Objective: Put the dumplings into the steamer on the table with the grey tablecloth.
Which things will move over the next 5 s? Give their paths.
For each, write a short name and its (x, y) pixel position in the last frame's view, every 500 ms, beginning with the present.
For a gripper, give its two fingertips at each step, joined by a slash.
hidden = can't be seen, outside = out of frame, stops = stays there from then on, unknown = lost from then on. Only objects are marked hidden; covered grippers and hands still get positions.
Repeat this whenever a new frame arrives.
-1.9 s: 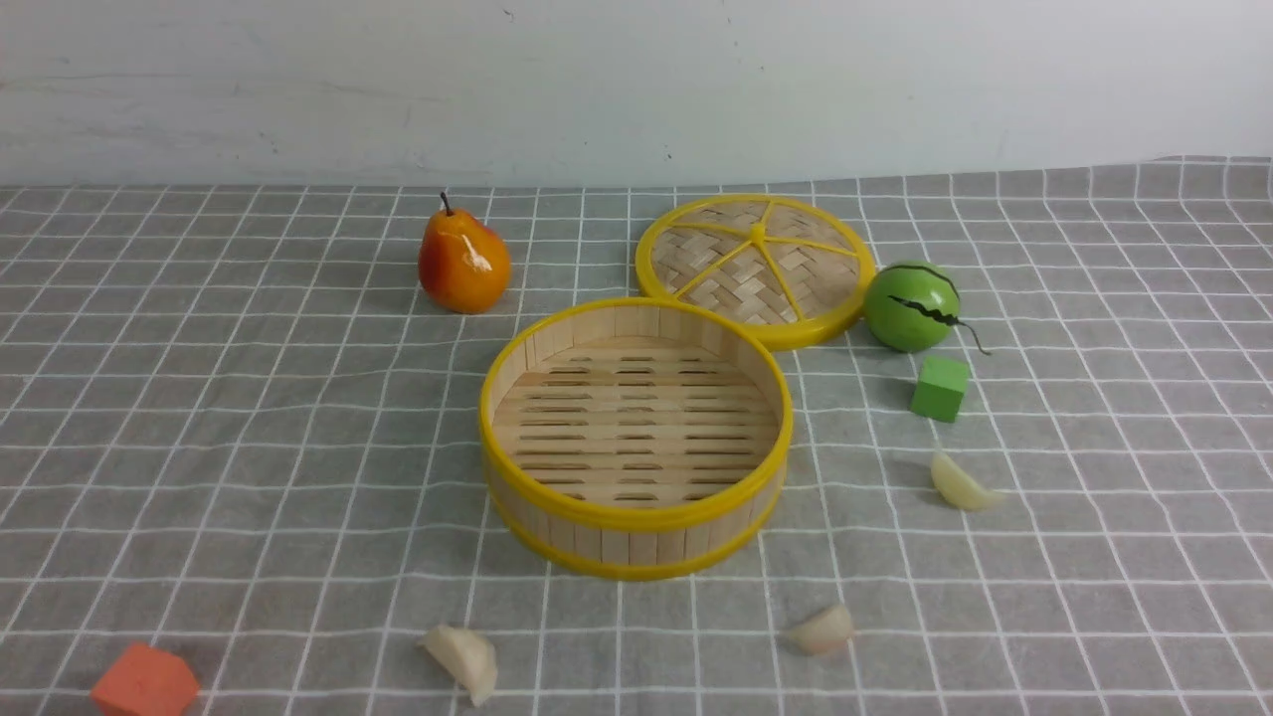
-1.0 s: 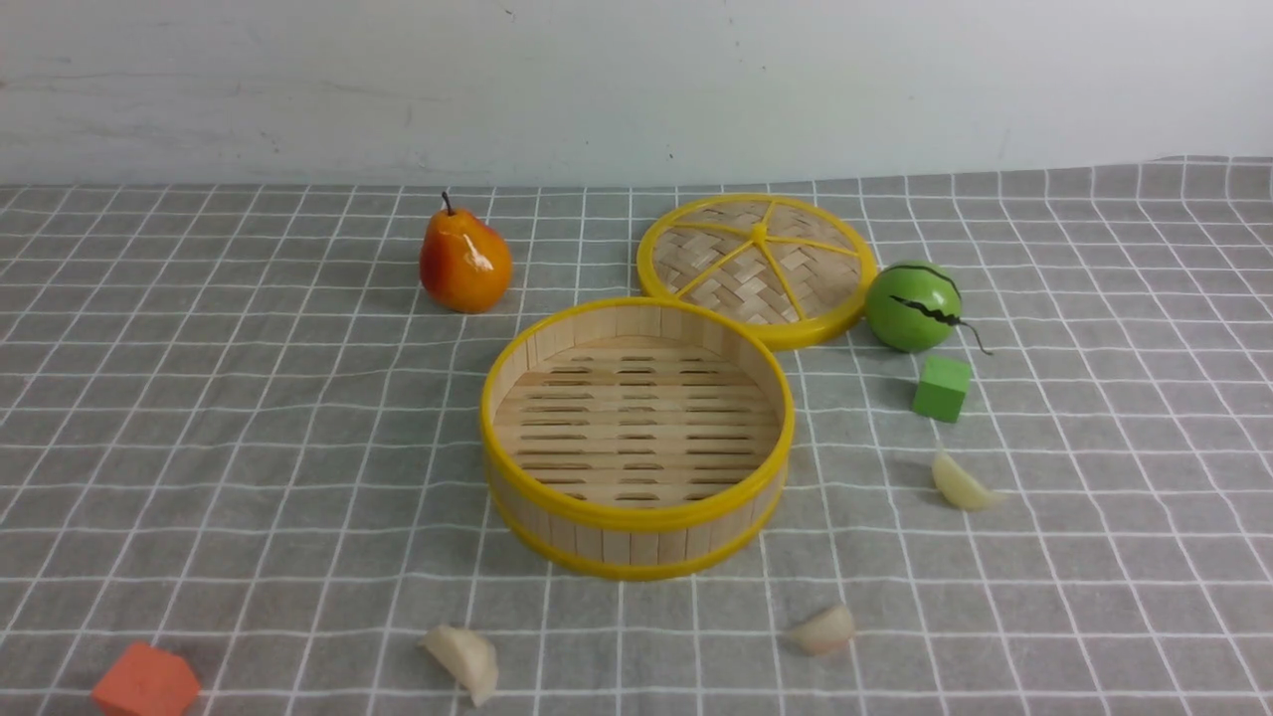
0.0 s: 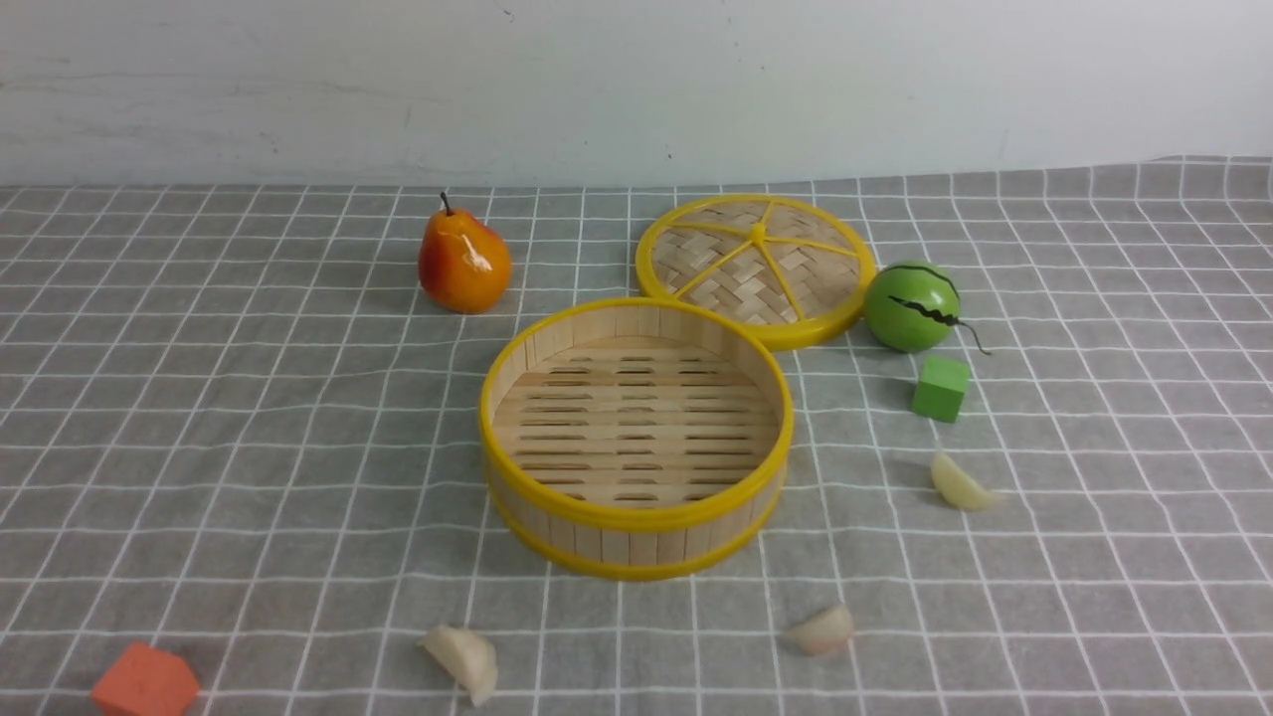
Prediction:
white dumpling: (461, 660) (461, 660) (461, 660) (461, 657) (458, 642) (455, 626) (488, 563) (574, 429) (593, 404) stops
robot's left gripper: outside outside/(100, 697) (76, 641)/(90, 630) (176, 601)/(176, 601) (394, 646)/(468, 652) (442, 660)/(505, 653) (497, 451)/(538, 450) (582, 394)/(616, 396) (527, 335)/(601, 343) (455, 187)/(463, 188) (382, 390)/(382, 390)
robot's right gripper: outside outside outside (1198, 592)/(1198, 592) (1090, 593)/(1091, 592) (1084, 581)/(1085, 579) (1074, 581)/(1078, 578) (1054, 617)/(1059, 614) (932, 606)/(967, 595) (803, 606)/(860, 557) (788, 661)/(846, 617)

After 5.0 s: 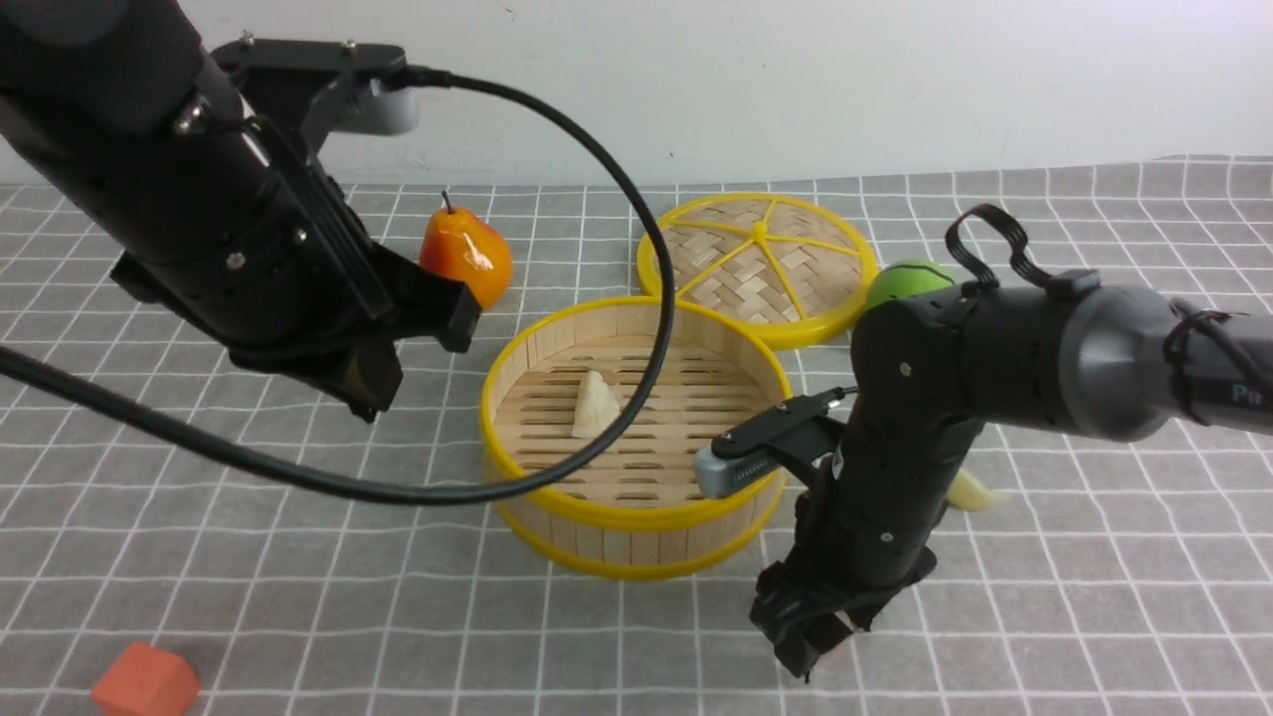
pinkish dumpling: (827, 638) (833, 646) (714, 484) (665, 423) stops
pale green dumpling: (963, 483) (963, 483) (963, 483) (963, 483) (963, 483) (966, 487) (927, 465) (754, 368) (727, 418) (713, 433) (712, 432)
robot's left gripper: (382, 390)/(382, 390) (383, 396)/(383, 396) (337, 372)/(338, 372) (190, 320)/(192, 321) (179, 317)/(184, 318) (182, 319)/(189, 319) (190, 322)/(200, 324) (183, 320)/(195, 321) outside outside outside
robot's right gripper: (788, 661)/(846, 617) (805, 657)/(846, 625) (690, 409)/(734, 384) (647, 446)/(706, 417) (850, 424)/(913, 392) (930, 486)/(983, 468) (939, 492)/(971, 481) (685, 365)/(718, 348) (687, 437)/(738, 416) (732, 283)/(766, 270) (926, 280)/(926, 280)

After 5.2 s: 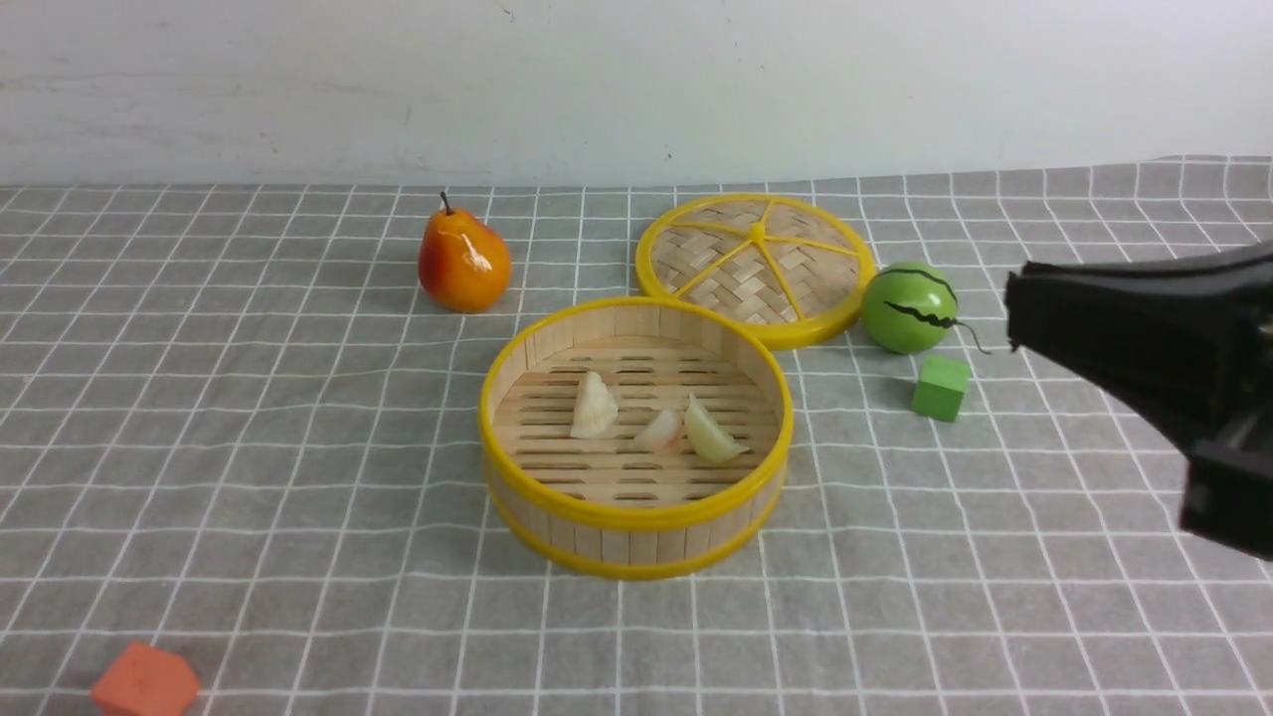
robot's right gripper: (1014, 301)/(1014, 301) (1049, 349)/(1050, 348) (1270, 506)/(1270, 506) outside outside outside stops

